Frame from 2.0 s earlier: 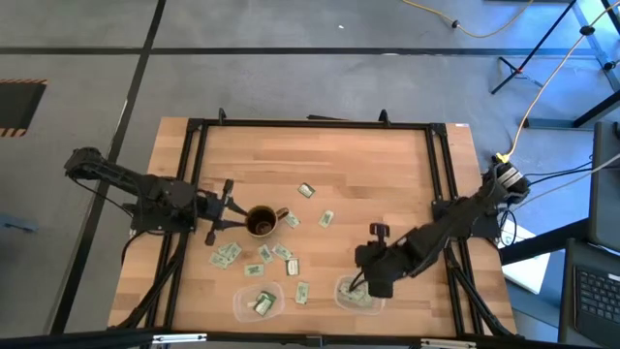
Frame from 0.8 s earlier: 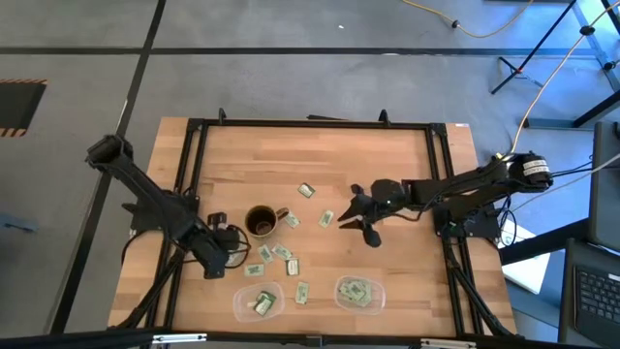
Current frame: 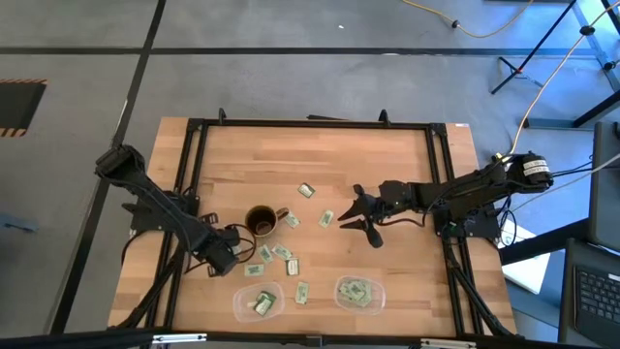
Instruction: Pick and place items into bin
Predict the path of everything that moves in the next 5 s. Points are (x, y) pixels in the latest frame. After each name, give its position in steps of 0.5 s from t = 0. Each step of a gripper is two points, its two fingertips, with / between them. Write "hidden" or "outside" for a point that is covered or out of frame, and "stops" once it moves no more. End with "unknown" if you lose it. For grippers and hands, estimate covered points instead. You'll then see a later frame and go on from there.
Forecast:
robot's left gripper: (220, 244)/(221, 249) (221, 246)/(223, 250) (220, 246)/(221, 251) (220, 250)/(220, 251) (211, 241)/(211, 241) (238, 251)/(238, 251) (275, 258)/(275, 258) (297, 269)/(297, 270) (303, 267)/(303, 268) stops
robot's right gripper: (339, 227)/(338, 221) (339, 227)/(338, 221) (339, 227)/(338, 221) (339, 227)/(338, 221) (339, 227)/(338, 221) (339, 227)/(337, 221) (341, 244)/(338, 237) (327, 251)/(324, 243) (315, 268)/(312, 261) (312, 268)/(311, 266) (312, 267)/(312, 267)

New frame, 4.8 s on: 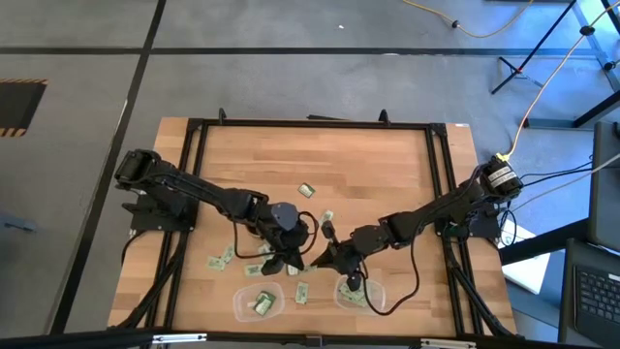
green tea packet: (309, 268) (319, 274) (330, 280) (341, 285) (353, 290) (348, 284) stops
green tea packet: (216, 263) (216, 263) (216, 263) (216, 263) (216, 263) hidden hidden hidden hidden hidden (278, 243)
robot's left gripper: (303, 268)/(303, 269) (300, 262)/(297, 267) (298, 262)/(294, 267) (297, 263)/(294, 268) (276, 266)/(272, 272) (243, 247)/(243, 253) (214, 258)/(216, 264) (211, 262)/(213, 266) (210, 263)/(211, 264) (217, 269)/(217, 269) (276, 253)/(276, 253)
robot's right gripper: (312, 267)/(311, 267) (320, 274)/(320, 273) (352, 286)/(352, 286) (361, 286)/(361, 285) (362, 298)/(360, 288) (356, 294)/(354, 284) (345, 263)/(343, 252) (342, 254)/(340, 243) (342, 254)/(340, 243) (342, 255)/(340, 244) (332, 263)/(327, 251)

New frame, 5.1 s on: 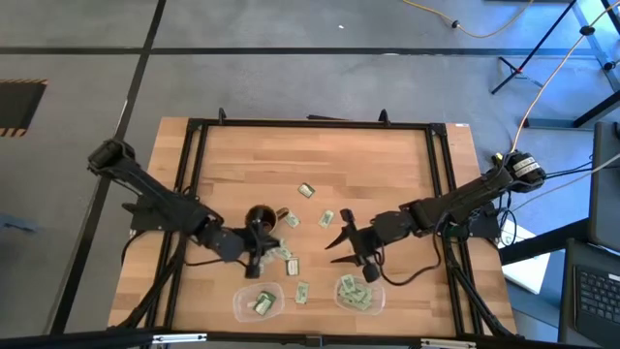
green tea packet: (278, 243) (304, 220) (308, 217) (311, 219) (323, 224) (351, 283) (348, 286) (346, 289) (346, 291) stops
robot's left gripper: (284, 244)/(284, 244) (312, 218)/(312, 219) (318, 217)/(318, 217) (318, 218)/(318, 219) (311, 207)/(313, 216) (299, 213)/(300, 221) stops
robot's right gripper: (330, 263)/(326, 250) (314, 238)/(313, 225) (313, 228)/(314, 216) (314, 224)/(314, 220) (318, 228)/(318, 227) (349, 279)/(349, 278) (358, 295)/(358, 294) (357, 297)/(357, 291) (343, 286)/(342, 277) (349, 284)/(349, 275) (352, 295)/(350, 287)

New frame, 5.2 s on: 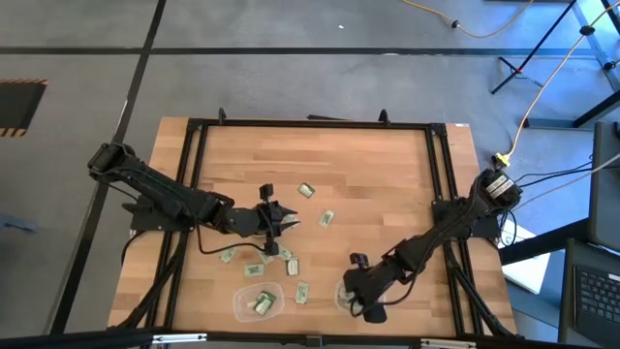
green tea packet: (326, 218) (326, 218) (326, 218) (326, 218) (326, 218) (326, 218) (330, 219) (338, 233) (353, 267) (366, 294) (364, 294)
robot's left gripper: (297, 214)/(298, 221) (296, 215)/(297, 222) (282, 219)/(282, 227) (261, 232)/(261, 239) (253, 244)/(252, 251) (251, 246)/(250, 253) (251, 246)/(250, 253) (239, 240)/(239, 244) (229, 245)/(231, 250) (228, 245)/(231, 250) (225, 249)/(228, 253)
robot's right gripper: (349, 302)/(347, 293) (356, 313)/(354, 305) (358, 293)/(356, 284) (344, 253)/(343, 245) (327, 225)/(327, 218) (329, 219)/(330, 214) (331, 217)/(331, 216) (333, 228)/(333, 228) (352, 278)/(352, 278) (365, 287)/(365, 287) (366, 287)/(366, 287)

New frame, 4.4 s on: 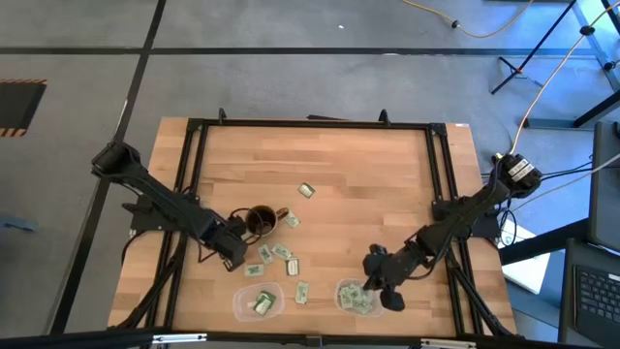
robot's left gripper: (229, 245)/(231, 250) (226, 248)/(228, 252) (225, 251)/(226, 252) (225, 252)/(225, 253) (226, 253)/(226, 253) (225, 252)/(227, 254) (226, 251)/(227, 254) (227, 249)/(229, 252) (226, 250)/(228, 252) (227, 255)/(227, 255) (230, 260)/(230, 260)
robot's right gripper: (365, 289)/(365, 289) (366, 287)/(366, 287) (366, 287)/(366, 287) (365, 288)/(365, 287) (364, 295)/(364, 295) (363, 298)/(363, 298) (363, 300)/(363, 298) (363, 303)/(363, 292) (361, 297)/(361, 285) (363, 275)/(364, 264) (355, 254)/(354, 242)

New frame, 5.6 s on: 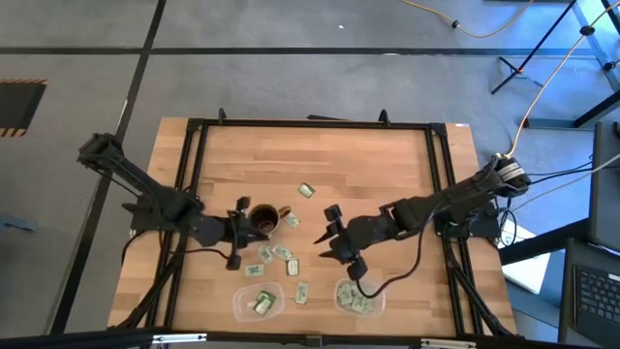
green tea packet: (268, 238) (291, 217) (302, 207) (306, 205) (308, 204) (312, 210) (335, 241) (351, 277) (348, 288) (351, 288) (357, 288)
robot's left gripper: (269, 238)/(269, 238) (296, 221)/(296, 221) (306, 206)/(306, 206) (308, 204)/(308, 204) (310, 206)/(310, 206) (306, 197)/(307, 201) (295, 196)/(297, 200) (296, 205)/(297, 210) (297, 206)/(298, 210) (296, 208)/(297, 213) (282, 229)/(282, 233)
robot's right gripper: (320, 256)/(315, 245) (310, 238)/(309, 226) (310, 218)/(312, 207) (307, 215)/(310, 203) (307, 208)/(310, 199) (309, 205)/(309, 204) (331, 256)/(331, 255) (364, 296)/(364, 295) (363, 298)/(363, 297) (364, 302)/(365, 295) (357, 281)/(358, 271)

